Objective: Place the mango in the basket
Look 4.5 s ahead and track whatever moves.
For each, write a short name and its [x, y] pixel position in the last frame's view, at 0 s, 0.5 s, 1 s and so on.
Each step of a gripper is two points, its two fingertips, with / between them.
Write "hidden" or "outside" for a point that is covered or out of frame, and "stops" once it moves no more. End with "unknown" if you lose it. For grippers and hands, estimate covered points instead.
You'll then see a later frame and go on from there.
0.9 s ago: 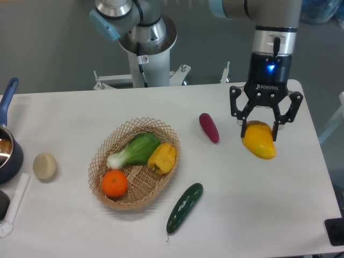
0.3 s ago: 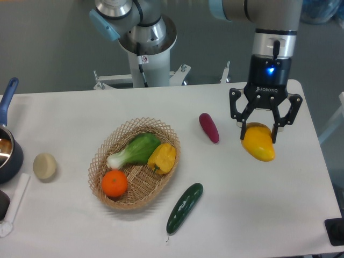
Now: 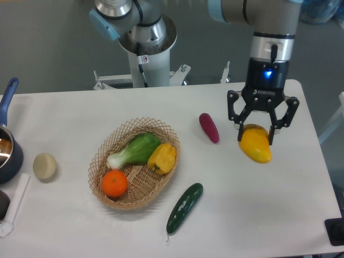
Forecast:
yellow mango: [255, 144] [215, 160] [171, 168] [136, 161] [120, 154] [116, 152] [117, 149] stops
gripper: [270, 141]/[249, 139] [236, 162]/[216, 160] [186, 167]/[168, 166] [147, 161]/[133, 158] [132, 152]/[117, 150] [131, 150]/[116, 147] [135, 153]/[110, 146] [141, 154]/[112, 147] [243, 148]/[205, 147] [274, 102]/[237, 95]

